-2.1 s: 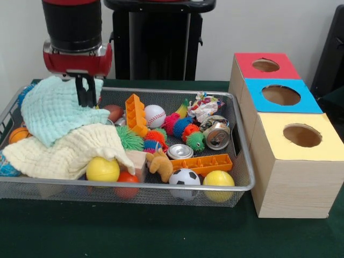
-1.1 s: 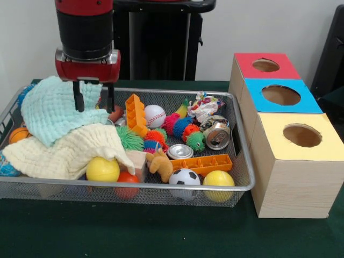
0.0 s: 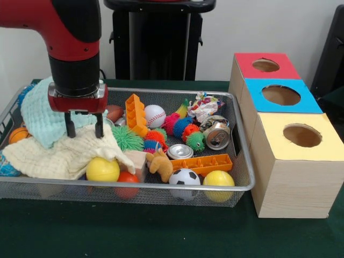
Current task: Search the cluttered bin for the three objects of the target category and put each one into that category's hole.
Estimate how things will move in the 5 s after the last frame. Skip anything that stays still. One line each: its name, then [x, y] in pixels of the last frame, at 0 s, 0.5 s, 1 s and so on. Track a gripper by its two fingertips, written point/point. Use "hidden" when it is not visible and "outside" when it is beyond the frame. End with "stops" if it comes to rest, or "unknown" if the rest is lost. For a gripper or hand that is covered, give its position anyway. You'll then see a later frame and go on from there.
cream cloth: [68, 153] [64, 154] [63, 154] [67, 152] [86, 141] [118, 121] [139, 114] [152, 111] [165, 102] [181, 78] [191, 77]
blue globe ball: [8, 164] [8, 164] [8, 164] [9, 164] [15, 162] [15, 171] [15, 176] stops
gripper: [94, 138]/[73, 138] [87, 151]/[67, 151] [76, 153]/[76, 153] [76, 149]/[76, 149] [94, 118]/[93, 118] [115, 91]/[115, 91] [147, 79]/[147, 79] [160, 80]/[160, 80] [169, 73]/[169, 73] [180, 50]/[180, 50] [191, 46]/[191, 46]

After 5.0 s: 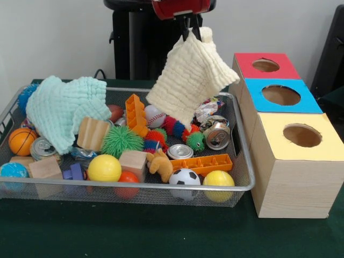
cream cloth: [191, 77] [198, 82] [193, 97] [184, 123] stops
gripper: [191, 46]/[191, 46] [197, 49]/[196, 49] [198, 49]/[197, 49] [209, 48]/[189, 51] [209, 48]/[189, 51] [183, 63]/[162, 65] [146, 88]/[124, 89] [101, 106]/[78, 106] [83, 129]/[59, 129] [87, 144]/[64, 145] [90, 153]/[68, 154]

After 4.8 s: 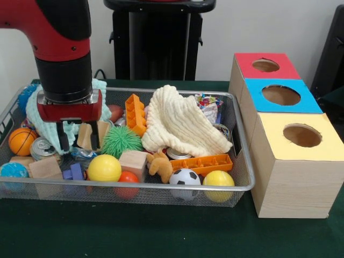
crumpled blue wrapper: [84, 155] [84, 155] [84, 155] [84, 155] [84, 155] [84, 155] [85, 156] [85, 156] [87, 155] [91, 153] [91, 153]
gripper: [89, 151]/[67, 152] [92, 156]/[70, 157] [88, 158]/[65, 160] [90, 161]/[68, 162] [90, 161]/[69, 163] [93, 162]/[72, 164] [95, 159]/[74, 162] [94, 158]/[73, 161] [97, 161]/[77, 164] [103, 162]/[83, 166] [102, 162]/[82, 166]

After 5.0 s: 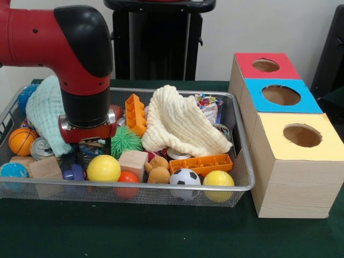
gripper: [102, 162]/[82, 166] [98, 160]/[85, 162] [90, 158]/[90, 158] [88, 150]/[88, 150] [73, 104]/[73, 104] [57, 81]/[57, 81] [62, 83]/[50, 83] [70, 107]/[46, 109] [78, 120]/[55, 122] [89, 131]/[67, 134] [98, 147]/[77, 150]

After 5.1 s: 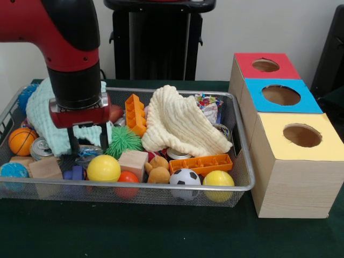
crumpled blue wrapper: [88, 155] [87, 155] [85, 155] [85, 155] [83, 153] [78, 151] [74, 151] [74, 150] [75, 149] [74, 149] [72, 146]
striped wooden block: [87, 142] [87, 142] [87, 142] [87, 142] [86, 141] [85, 141] [84, 141] [84, 141] [84, 141] [83, 140] [79, 138]
gripper: [99, 151]/[78, 155] [94, 156]/[73, 160] [90, 161]/[69, 164] [93, 159]/[72, 163] [92, 154]/[71, 157] [87, 153]/[66, 155] [75, 160]/[75, 160] [78, 161]/[78, 161] [88, 160]/[68, 163] [87, 158]/[67, 161] [83, 150]/[64, 156]

